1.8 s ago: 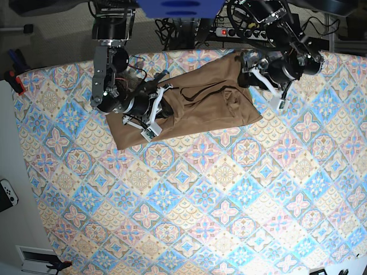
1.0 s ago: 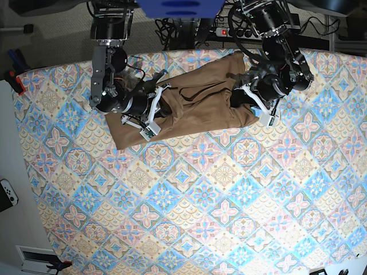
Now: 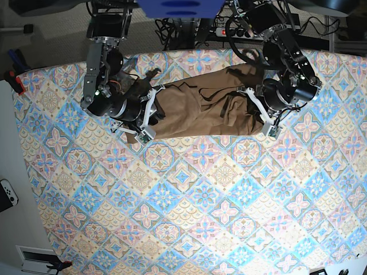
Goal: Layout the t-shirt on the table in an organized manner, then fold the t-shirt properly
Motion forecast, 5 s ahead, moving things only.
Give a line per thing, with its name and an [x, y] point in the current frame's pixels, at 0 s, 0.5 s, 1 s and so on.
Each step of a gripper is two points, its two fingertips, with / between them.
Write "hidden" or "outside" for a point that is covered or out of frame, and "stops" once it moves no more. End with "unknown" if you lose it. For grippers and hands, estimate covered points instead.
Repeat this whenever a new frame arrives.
brown t-shirt: [190, 108] [177, 109] [161, 109] [157, 111] stops
robot's left gripper: [250, 118]/[249, 118] [209, 127]/[208, 126] [158, 126]/[157, 125] [141, 132]/[140, 131] [139, 136]/[138, 135] [141, 149]/[126, 134] [153, 154]/[145, 143] [175, 130]/[175, 130] [157, 128]/[157, 128] [158, 128]/[158, 128] [161, 129]/[161, 129]
robot's right gripper: [156, 110]/[150, 114] [153, 110]/[147, 114] [109, 122]/[103, 124] [108, 111]/[101, 112] [108, 111]/[102, 112] [108, 111]/[102, 112] [99, 109]/[92, 109] [121, 114]/[120, 114] [130, 114]/[130, 114] [151, 114]/[151, 114] [154, 107]/[154, 108]

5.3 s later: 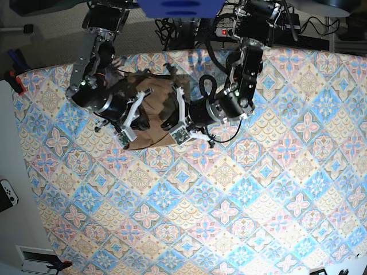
brown t-shirt: [154, 111] [154, 111] [154, 111] [153, 110] [144, 102] [138, 98] [134, 96] [133, 96] [130, 97] [125, 100] [120, 109]
robot's left gripper: [158, 132]/[158, 132] [188, 165]/[188, 165] [171, 168]/[171, 168] [172, 143]/[172, 143] [174, 118]/[174, 118] [165, 106]/[165, 106] [192, 120]/[192, 120] [186, 98]/[186, 98] [160, 86]/[160, 86] [141, 74]/[141, 74] [117, 71]/[117, 71]
robot's right gripper: [140, 119]/[140, 119] [108, 103]/[108, 103] [112, 70]/[111, 70] [125, 87]/[125, 88] [129, 123]/[129, 123] [129, 124]/[129, 124] [112, 122]/[112, 122] [110, 121]/[110, 121] [110, 121]/[110, 121] [103, 120]/[103, 120] [87, 113]/[86, 113]

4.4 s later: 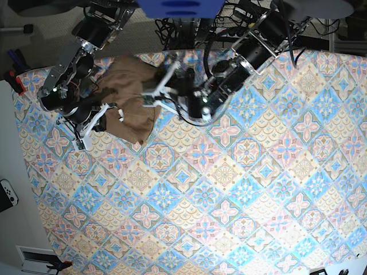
brown t-shirt: [126, 99] [121, 107] [115, 115] [110, 122] stops
robot's left gripper: [151, 80]/[151, 80] [119, 70]/[119, 70] [128, 106]/[128, 105] [122, 102]/[122, 102] [155, 106]/[155, 106] [212, 102]/[212, 102] [245, 73]/[245, 73] [246, 40]/[246, 40] [236, 18]/[236, 18] [230, 14]/[230, 14] [227, 12]/[227, 12]
robot's right gripper: [102, 119]/[101, 119] [91, 115]/[90, 115] [86, 113]/[86, 113] [86, 113]/[86, 113] [85, 113]/[85, 113] [70, 99]/[70, 99] [62, 61]/[62, 61] [59, 48]/[59, 48] [69, 29]/[69, 29] [89, 28]/[88, 28] [104, 23]/[104, 23]

